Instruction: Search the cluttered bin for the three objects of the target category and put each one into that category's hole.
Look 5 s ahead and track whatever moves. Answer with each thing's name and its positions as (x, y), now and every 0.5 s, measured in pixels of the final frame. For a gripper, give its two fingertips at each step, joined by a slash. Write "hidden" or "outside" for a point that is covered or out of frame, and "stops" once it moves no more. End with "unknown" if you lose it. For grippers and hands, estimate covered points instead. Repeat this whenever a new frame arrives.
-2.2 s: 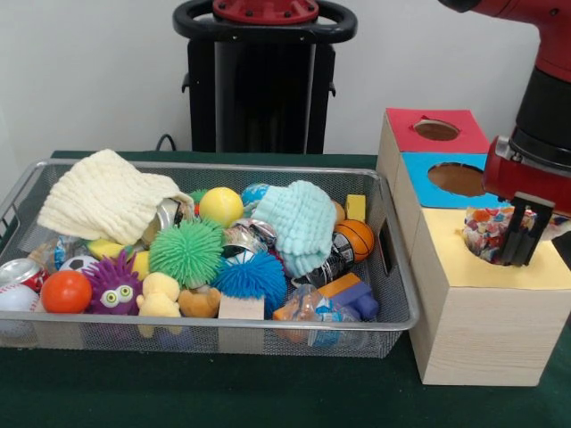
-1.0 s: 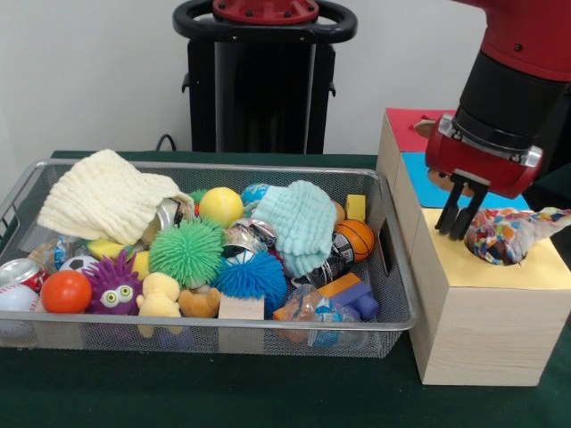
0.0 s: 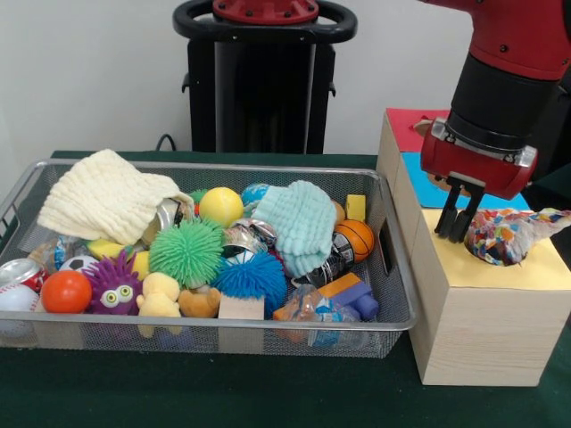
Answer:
colorful crumpled wrapper: (511, 234) (512, 234) (514, 234) (516, 234) (520, 235) (523, 235) (526, 237) (525, 239) (524, 249) (530, 261) (529, 265)
gripper: (438, 236)/(438, 236) (443, 237)/(443, 237) (445, 238)/(445, 238) (450, 239)/(450, 239) (458, 242)/(458, 242) (464, 242)/(464, 242) (494, 252)/(494, 252) (488, 255)/(488, 255) (472, 279)/(472, 279) (465, 295)/(465, 295) (464, 296)/(464, 296)

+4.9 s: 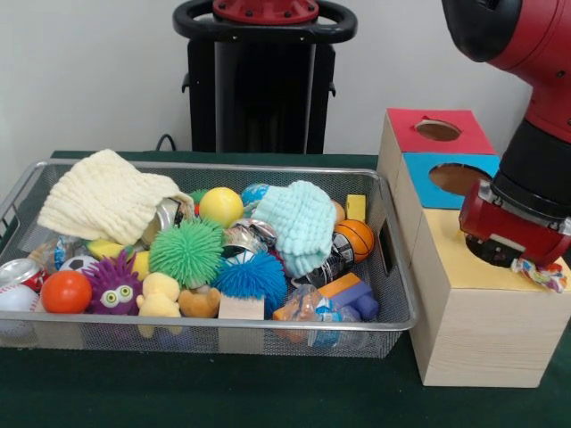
colorful crumpled wrapper: (530, 266) (524, 262) (505, 246) stops
gripper: (464, 296)/(464, 296) (460, 293)/(460, 293) (456, 270)/(456, 270) (457, 236)/(457, 236) (465, 217)/(465, 217) (486, 194)/(486, 194) (521, 193)/(521, 193) (534, 203)/(534, 203) (525, 211)/(525, 211) (529, 212)/(529, 212) (524, 223)/(524, 223)

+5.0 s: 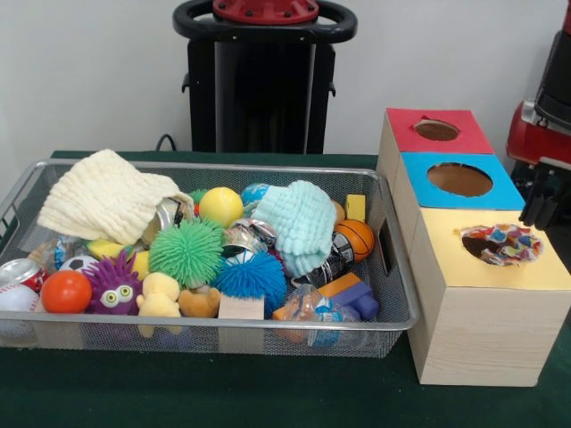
gripper: (524, 223)/(524, 223) (503, 233)/(503, 233) (496, 231)/(496, 231) (482, 232)/(482, 232) (465, 242)/(465, 242) (478, 243)/(478, 243) (485, 239)/(485, 239) (487, 238)/(487, 238) (497, 226)/(497, 226) (418, 200)/(418, 200) (287, 188)/(287, 188)

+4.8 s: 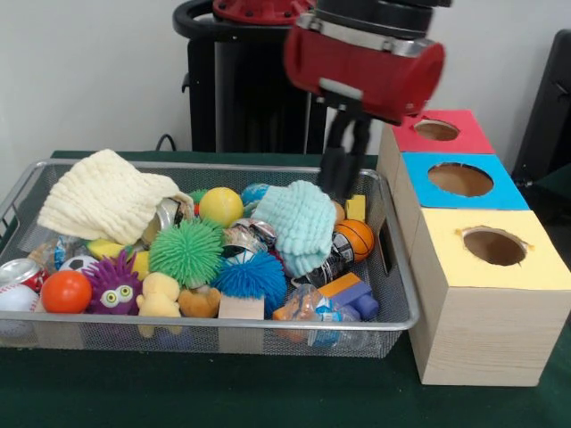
gripper: (345, 192)/(345, 192) (213, 194)/(213, 194) (141, 215)/(141, 215) (78, 249)/(78, 249) (47, 295)/(47, 295) (47, 309)/(47, 309) (50, 296)/(50, 296) (58, 278)/(58, 278) (56, 268)/(56, 268) (67, 282)/(67, 282) (81, 293)/(81, 293)

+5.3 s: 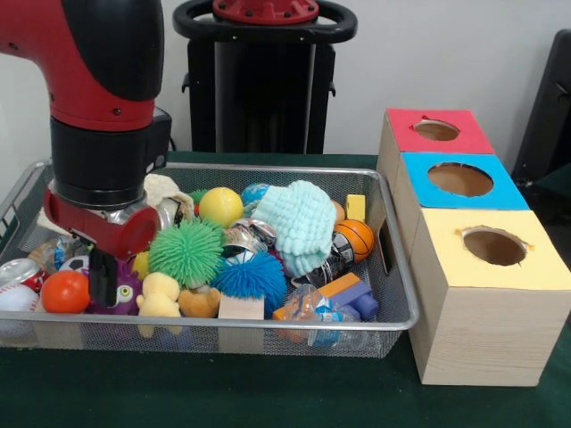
blue spiky ball: (250, 281) (250, 281) (250, 281) (250, 281) (254, 281) (266, 281) (277, 283) (289, 281) stops
light blue cloth: (297, 225) (297, 225) (297, 225) (297, 225) (298, 224) (301, 221) (303, 217) (301, 215) (304, 216) (312, 217) (313, 217)
crushed silver can: (248, 239) (248, 239) (248, 239) (248, 239) (249, 239) (252, 240) (260, 245) (252, 256) (245, 264) stops
gripper: (95, 299)/(95, 299) (117, 306)/(117, 306) (141, 311)/(141, 311) (170, 298)/(170, 298) (217, 278)/(217, 278) (233, 278)/(233, 278) (259, 281)/(259, 281) (297, 254)/(297, 254) (347, 219)/(347, 219) (363, 194)/(363, 194) (346, 182)/(346, 182)

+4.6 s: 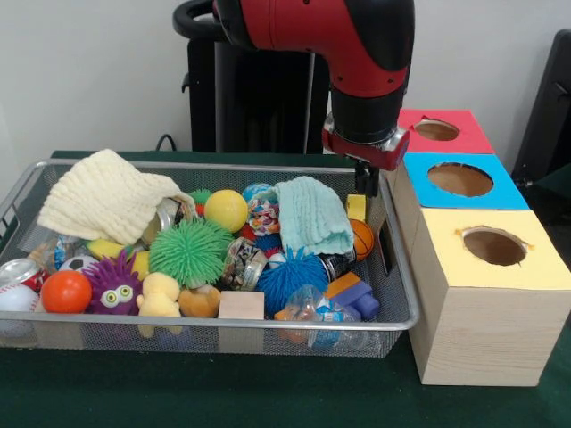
gripper: (359, 190)/(359, 190) (346, 180)/(346, 180) (350, 167)/(350, 167) (332, 183)/(332, 183) (301, 216)/(272, 203) (246, 235)/(219, 221) (218, 255)/(194, 240) (246, 245)/(223, 230) (244, 237)/(222, 222) (229, 232)/(208, 216) (252, 223)/(230, 207)

